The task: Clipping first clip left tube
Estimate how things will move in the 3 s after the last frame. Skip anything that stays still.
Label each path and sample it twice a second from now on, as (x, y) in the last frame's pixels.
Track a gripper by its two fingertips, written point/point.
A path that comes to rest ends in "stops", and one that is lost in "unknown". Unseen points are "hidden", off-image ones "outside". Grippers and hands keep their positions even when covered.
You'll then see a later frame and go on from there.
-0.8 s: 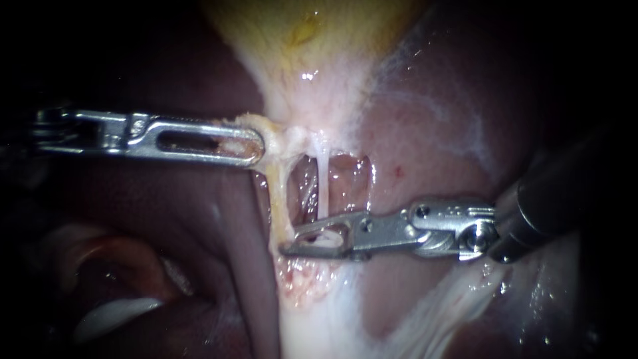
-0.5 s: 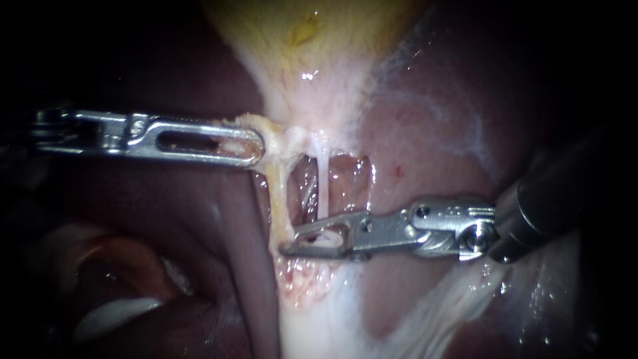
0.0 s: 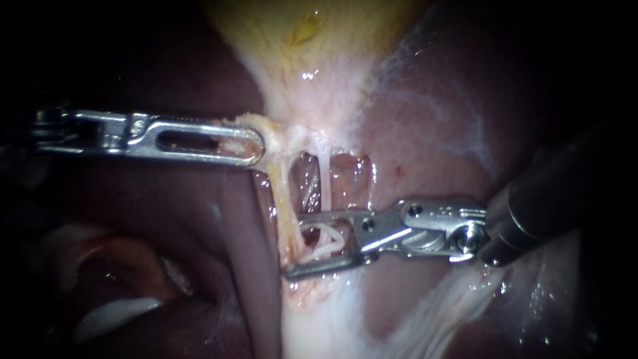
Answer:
right gripper: (284, 271)/(284, 225) (271, 287)/(272, 235) (256, 296)/(257, 242) (242, 296)/(242, 244) (236, 293)/(237, 247) (236, 282)/(237, 251) (236, 271)/(236, 255)

